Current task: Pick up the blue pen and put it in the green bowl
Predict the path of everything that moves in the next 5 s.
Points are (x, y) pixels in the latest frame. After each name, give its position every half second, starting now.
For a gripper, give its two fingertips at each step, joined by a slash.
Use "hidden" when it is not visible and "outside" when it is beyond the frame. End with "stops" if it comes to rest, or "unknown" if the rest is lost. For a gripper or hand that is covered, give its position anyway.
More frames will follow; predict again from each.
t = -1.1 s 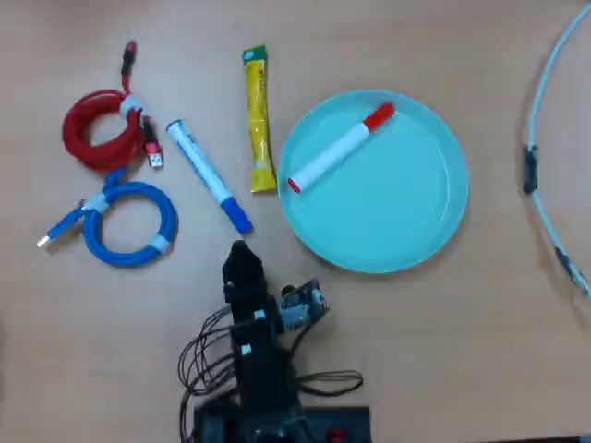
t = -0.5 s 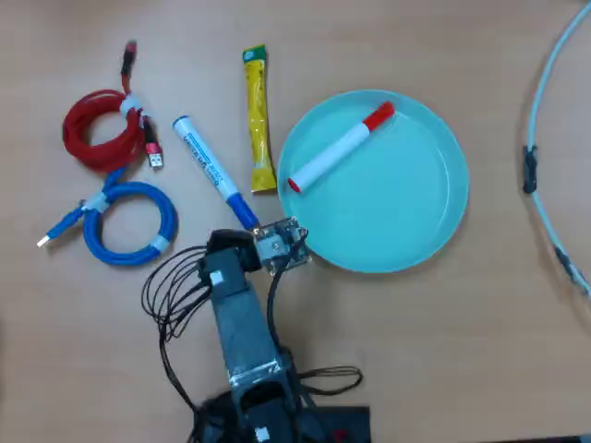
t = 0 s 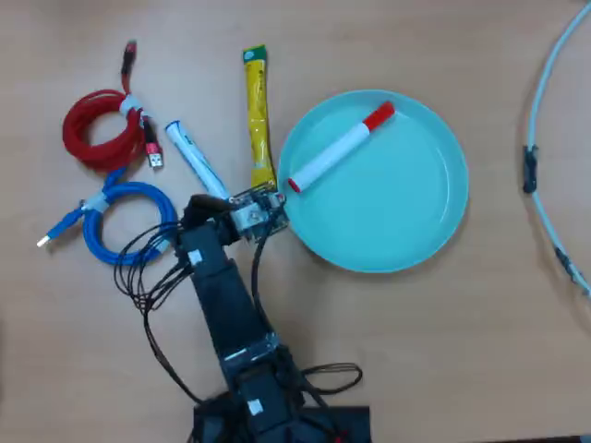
blue-capped white marker pen: (210, 177) (215, 174) (211, 176) (214, 174) (211, 176) (209, 177) (207, 178) (204, 180) (204, 184) (204, 195) (201, 198)
gripper: (203, 196)/(195, 221) (198, 195)/(185, 217) (193, 196)/(177, 216) (184, 194)/(168, 213) (183, 164)/(167, 184) (190, 149)/(175, 167) (199, 157)/(183, 174) (199, 154)/(182, 171) (193, 161)/(183, 170) (193, 197)/(189, 201) (177, 190)/(175, 195)

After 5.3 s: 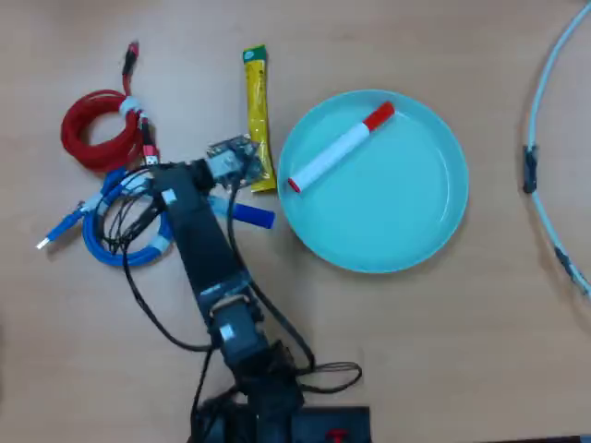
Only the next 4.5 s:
blue-capped white marker pen: (199, 200) (276, 193) (329, 190) (358, 200) (365, 202) (367, 201) (364, 208) stops
gripper: (184, 189)/(183, 194) (261, 179)/(258, 183) (322, 170)/(320, 174) (346, 191)/(344, 195) (349, 189)/(346, 196) (358, 162)/(339, 201) (354, 148)/(332, 197) (279, 180)/(269, 237) (260, 231)/(257, 286) (259, 247)/(259, 301)

